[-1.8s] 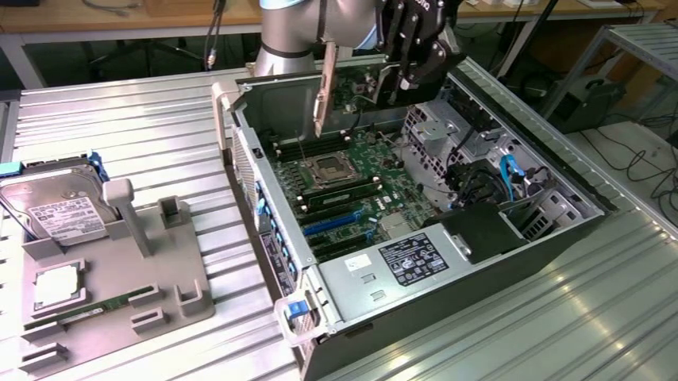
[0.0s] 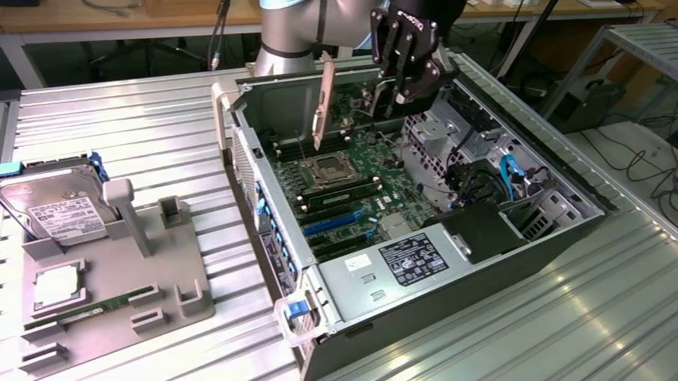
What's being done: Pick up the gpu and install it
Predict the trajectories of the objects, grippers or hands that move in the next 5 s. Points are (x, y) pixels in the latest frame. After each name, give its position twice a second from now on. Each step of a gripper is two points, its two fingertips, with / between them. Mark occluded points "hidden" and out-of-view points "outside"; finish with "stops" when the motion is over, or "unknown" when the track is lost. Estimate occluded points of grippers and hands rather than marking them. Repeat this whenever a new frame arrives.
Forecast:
graphics card with metal bracket: (374, 98) (373, 101) (373, 104) (372, 108) (371, 111) (371, 113) (370, 115) (370, 116) stops
gripper: (385, 106)/(392, 115) (384, 108)/(392, 117) (384, 110)/(391, 119) (383, 113)/(390, 122) (382, 116)/(389, 125) (381, 118)/(388, 127) (381, 119)/(388, 128) (380, 121)/(387, 130) stops

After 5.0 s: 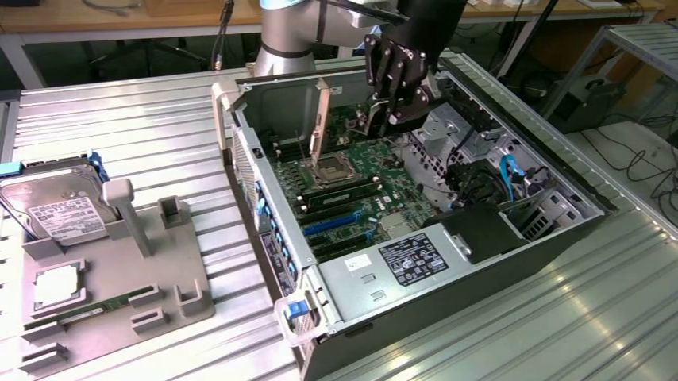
graphics card with metal bracket: (368, 121) (366, 124) (363, 128) (359, 132) (357, 136) (354, 139) (351, 140) (348, 142) (348, 150) (349, 162) (346, 170)
gripper: (379, 125)/(386, 134) (378, 128)/(385, 137) (375, 133)/(381, 142) (370, 137)/(376, 146) (367, 142)/(373, 151) (364, 145)/(370, 154) (360, 145)/(366, 154) (355, 146)/(361, 155) (356, 154)/(362, 162) (358, 164)/(364, 173) (354, 172)/(360, 181)

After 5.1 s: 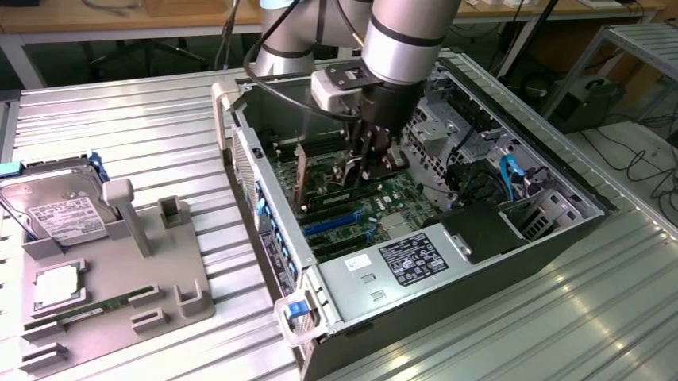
graphics card with metal bracket: (345, 171) (343, 177) (341, 182) (339, 186) (337, 190) (335, 194) (334, 197) (333, 199) (332, 201) stops
gripper: (355, 174)/(361, 183) (355, 180)/(360, 189) (352, 184)/(357, 194) (350, 187)/(355, 196) (349, 191)/(354, 200) (347, 194)/(352, 204) (343, 196)/(348, 206) (340, 200)/(345, 209) stops

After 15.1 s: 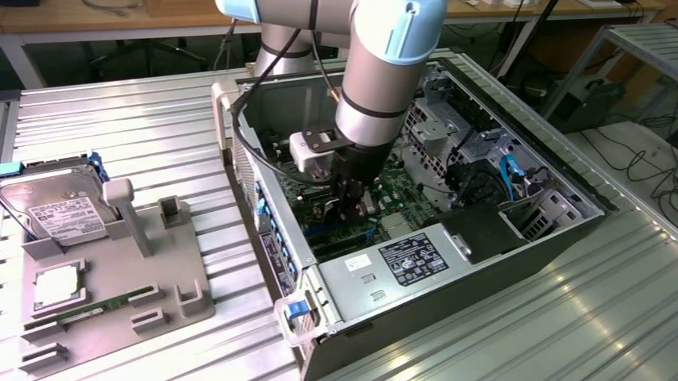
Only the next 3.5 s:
gripper: (337, 212)/(341, 221) (335, 215)/(340, 224) (335, 216)/(340, 225) (333, 211)/(341, 227) (335, 202)/(344, 219) (338, 192)/(347, 208) (340, 186)/(349, 202) (342, 190)/(347, 198)

